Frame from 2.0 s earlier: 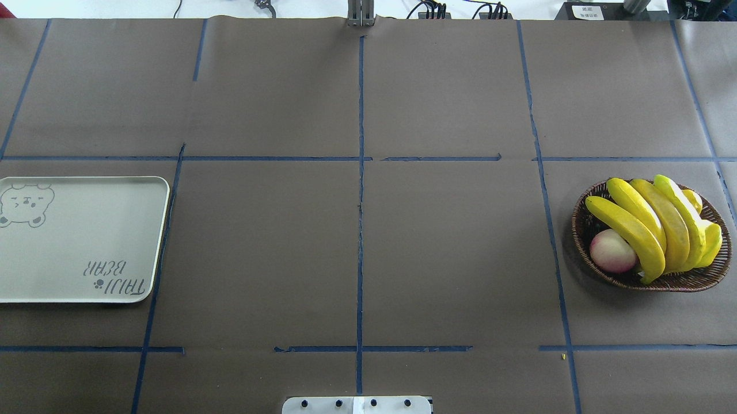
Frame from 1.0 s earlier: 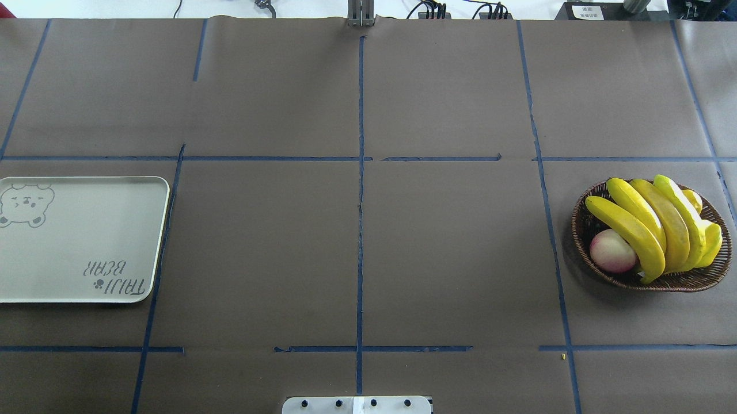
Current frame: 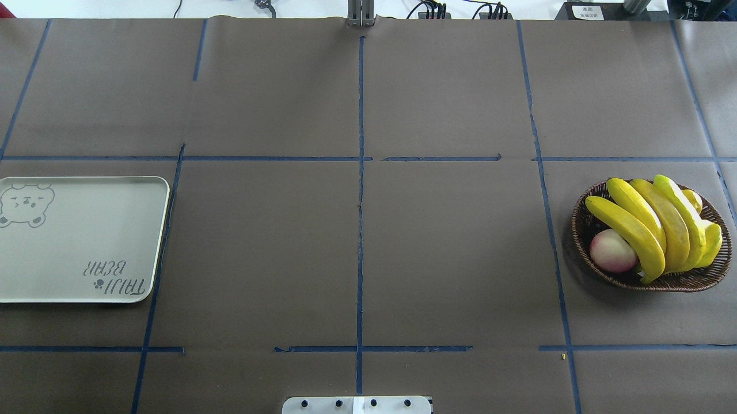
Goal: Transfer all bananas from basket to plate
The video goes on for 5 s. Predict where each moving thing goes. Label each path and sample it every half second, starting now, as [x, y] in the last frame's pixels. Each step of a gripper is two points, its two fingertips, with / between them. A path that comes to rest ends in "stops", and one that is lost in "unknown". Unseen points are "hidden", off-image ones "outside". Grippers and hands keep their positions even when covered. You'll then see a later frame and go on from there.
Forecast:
yellow banana: [631, 233] [631, 233] [631, 233] [631, 233] [631, 233] [632, 233] [633, 232] [633, 208] [533, 176] [404, 195] [352, 221]
robot's left gripper: outside outside outside outside outside outside outside outside outside [68, 117]/[103, 99] [198, 118]/[229, 84]
robot's right gripper: outside outside [670, 185]/[710, 174] [635, 225]/[672, 209] [624, 242]/[656, 226] [624, 245]/[647, 233] [633, 240]/[647, 232] [645, 215]/[660, 209] [528, 176]/[544, 177] [394, 200]/[411, 204] [345, 230]/[361, 234]

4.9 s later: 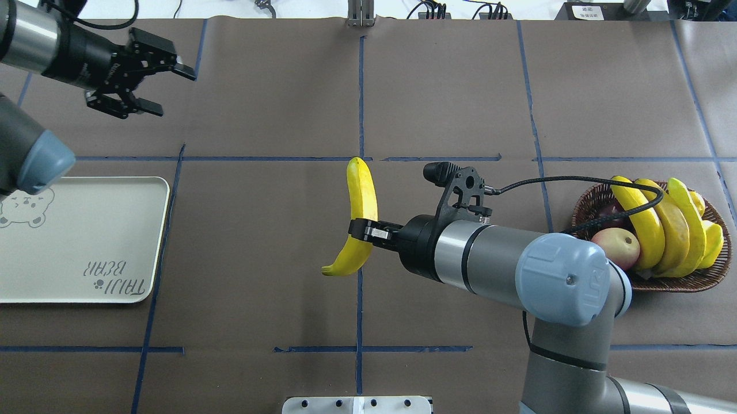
yellow banana: [357, 220] [340, 226] [335, 227] [333, 224] [323, 205] [247, 184] [107, 199] [28, 215] [10, 221] [18, 222] [24, 223]
robot's left gripper: [160, 110]/[191, 78] [270, 151]/[305, 117] [320, 193]/[356, 164] [338, 202]/[358, 187] [332, 183]/[344, 173] [257, 158]/[269, 150] [123, 165]/[136, 161] [19, 203]/[35, 203] [13, 207]/[28, 207] [16, 204]/[39, 204] [31, 187]/[75, 183]
robot's right gripper: [352, 226]/[369, 230] [334, 234]/[351, 238] [326, 231]/[343, 235] [327, 230]/[344, 234] [322, 231]/[357, 239] [325, 214]/[371, 226] [369, 203]/[418, 215] [404, 199]/[455, 205] [413, 196]/[464, 203] [425, 198]/[475, 203] [476, 217]/[526, 214]

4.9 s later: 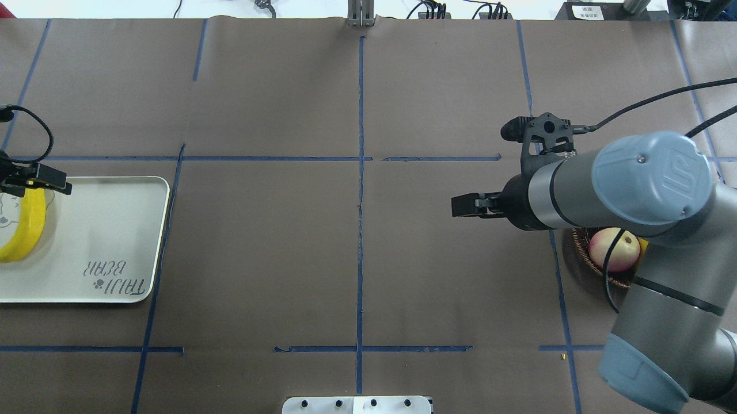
darker yellow banana: hidden hidden [667, 224] [667, 224] [667, 224] [666, 224] [666, 223] [674, 208] [650, 184] [517, 174] [406, 178]
robot's left gripper: [20, 194]/[65, 192] [63, 165]/[107, 156] [87, 156]/[131, 144] [98, 157]/[142, 145] [103, 155]/[148, 144] [105, 157]/[150, 146] [106, 158]/[150, 146] [106, 157]/[151, 146] [108, 157]/[152, 145] [145, 150]/[188, 134] [206, 137]/[247, 109]
robot's right gripper: [455, 209]/[504, 209] [534, 230]/[584, 222] [624, 233]/[670, 223] [661, 231]/[704, 226] [663, 231]/[695, 228] [663, 230]/[685, 228] [661, 227]/[680, 225] [670, 213]/[688, 212] [680, 172]/[697, 172] [533, 137]/[549, 141] [398, 185]/[415, 189]

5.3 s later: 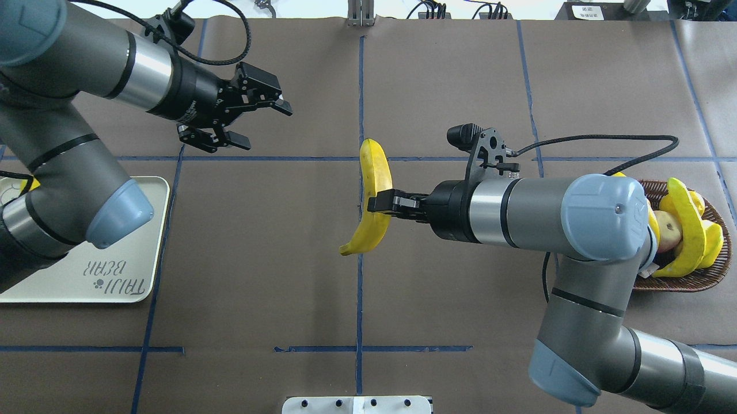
darker yellow banana: [372, 199] [363, 204] [362, 206] [362, 208] [355, 193] [300, 184] [188, 181] [82, 206] [52, 221] stops
robot's left gripper: [249, 143]/[287, 113] [316, 157]/[355, 127] [340, 182]/[380, 154] [357, 193]/[384, 174] [357, 173]/[370, 161] [309, 163]/[322, 152] [197, 160]/[209, 153] [90, 188]/[105, 185] [47, 204]/[65, 202] [33, 201]/[76, 193] [59, 187]/[101, 177]
robot's right gripper: [371, 204]/[388, 208] [358, 211]/[376, 215] [357, 211]/[375, 215] [358, 211]/[375, 215] [352, 203]/[388, 215] [355, 197]/[396, 213] [385, 190]/[425, 207] [488, 159]/[530, 167] [580, 159]/[622, 157] [645, 162]/[686, 155] [689, 180]/[728, 175]

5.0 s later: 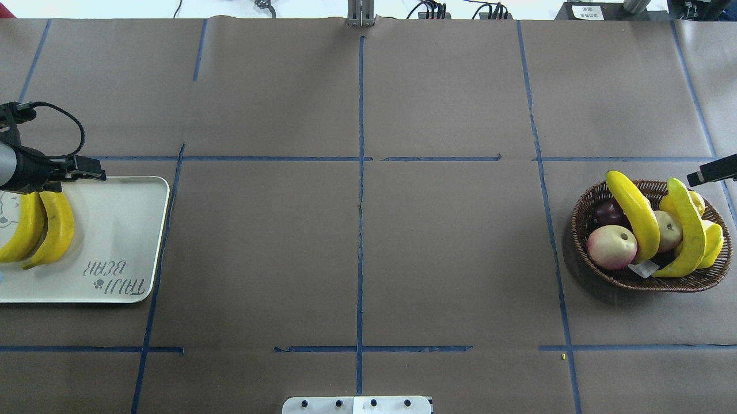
bright yellow banana: [686, 230] [686, 230] [686, 230] [686, 230] [686, 230] [698, 217] [721, 191] [665, 157] [538, 128] [469, 151] [401, 175]
robot's left gripper: [59, 187]/[101, 177] [70, 181]/[111, 170] [78, 179]/[119, 166] [81, 179]/[121, 165] [87, 180]/[127, 166] [88, 180]/[128, 166] [89, 181]/[129, 167] [100, 176]/[139, 161] [156, 153]/[191, 131] [232, 155]/[263, 127] [292, 160]/[324, 126]
robot's right gripper: [689, 180]/[728, 175] [695, 197]/[733, 205] [677, 231]/[715, 241] [673, 246]/[713, 256] [673, 251]/[709, 260] [681, 248]/[698, 252] [725, 208]/outside [689, 157]/[703, 161] [493, 160]/[509, 162] [381, 200]/[401, 205] [352, 212]/[373, 220]

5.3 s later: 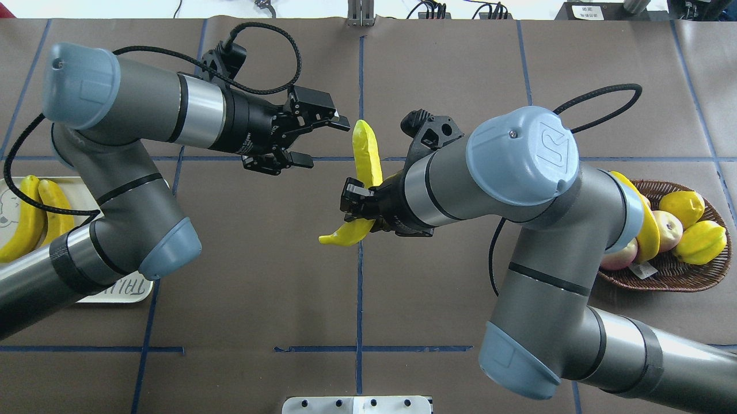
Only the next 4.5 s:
bright yellow banana: [362, 189] [360, 192] [360, 196] [357, 192] [332, 179] [234, 182] [109, 214] [77, 228] stops
robot's left gripper: [312, 160]/[345, 127] [333, 177]/[369, 145] [350, 183]/[382, 157] [359, 169]/[373, 157] [339, 151]/[352, 140] [244, 156]/[258, 148] [109, 193]/[124, 190] [61, 207]/[92, 202] [63, 200]/[107, 193] [81, 196]/[124, 189]
robot's right gripper: [349, 216]/[369, 225] [346, 220]/[367, 228] [346, 223]/[367, 231] [345, 222]/[370, 232] [354, 195]/[407, 219] [423, 146]/[473, 172] [518, 160]/[566, 175] [551, 174]/[600, 183] [598, 195]/[648, 197] [626, 218]/[673, 212]

